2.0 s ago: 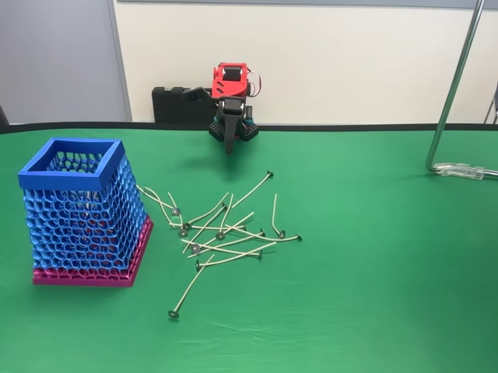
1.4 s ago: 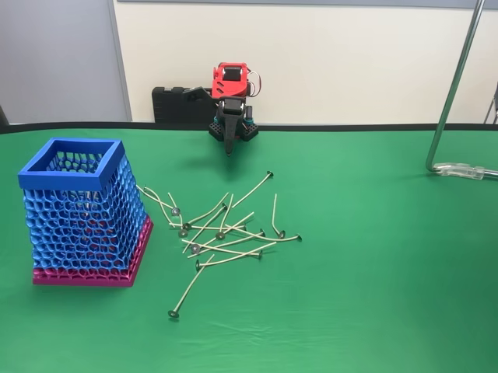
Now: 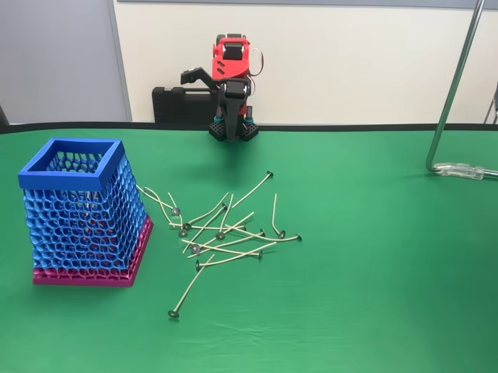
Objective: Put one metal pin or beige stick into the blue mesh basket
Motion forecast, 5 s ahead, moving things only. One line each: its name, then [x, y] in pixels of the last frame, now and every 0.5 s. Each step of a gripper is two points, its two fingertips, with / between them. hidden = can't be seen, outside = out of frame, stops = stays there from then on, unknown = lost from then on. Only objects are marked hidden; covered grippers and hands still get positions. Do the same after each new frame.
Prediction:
gripper: [231, 143]/[231, 143] [223, 148]/[223, 148] [219, 176]/[219, 176] [217, 202]/[217, 202] [216, 213]/[216, 213] [213, 218]/[213, 218] [212, 224]/[212, 224] [212, 227]/[211, 230] [216, 232]/[215, 236] [218, 233]/[218, 238] [219, 233]/[219, 239]

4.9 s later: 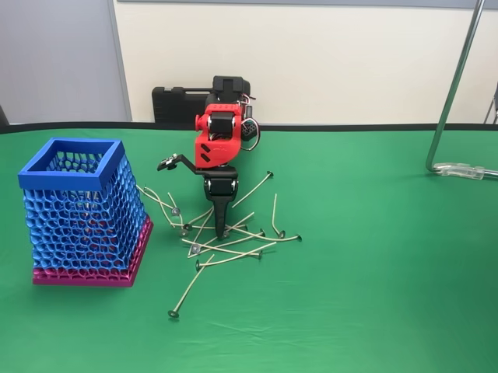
beige stick with metal tab: [225, 216] [225, 216] [226, 214] [226, 213] [225, 211] [224, 198] [218, 171] [204, 141] [189, 110] [135, 93] [88, 77]
gripper: [219, 233]/[219, 239] [219, 233]/[219, 238] [219, 232]/[219, 235] [219, 232]/[219, 232] [215, 231]/[215, 231] [215, 218]/[215, 218] [214, 179]/[214, 179] [212, 138]/[212, 138] [174, 98]/[174, 98] [107, 46]/[107, 46] [71, 26]/[71, 26]

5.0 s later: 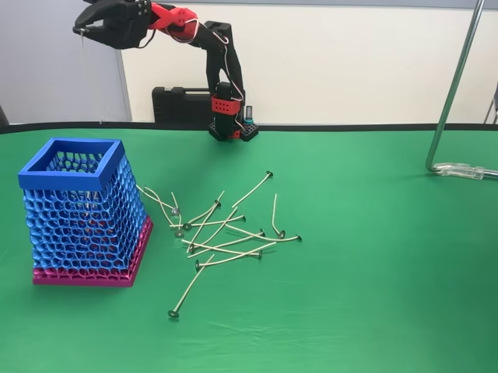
beige stick with metal tab: [88, 77] [74, 102] [59, 129] [60, 137] [83, 195] [89, 213] [90, 218] stops
gripper: [71, 26]/[71, 26] [58, 49]/[58, 49] [38, 92]/[38, 92] [41, 103]/[42, 95] [40, 105]/[43, 81] [65, 86]/[76, 64] [144, 74]/[148, 61] [192, 87]/[192, 87] [224, 106]/[224, 106] [227, 115]/[227, 115] [228, 136]/[228, 136]

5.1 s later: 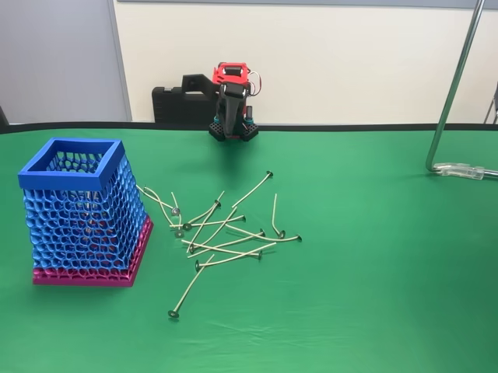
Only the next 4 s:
gripper: [228, 139]/[228, 139] [229, 147]/[229, 147] [230, 154]/[230, 154] stops

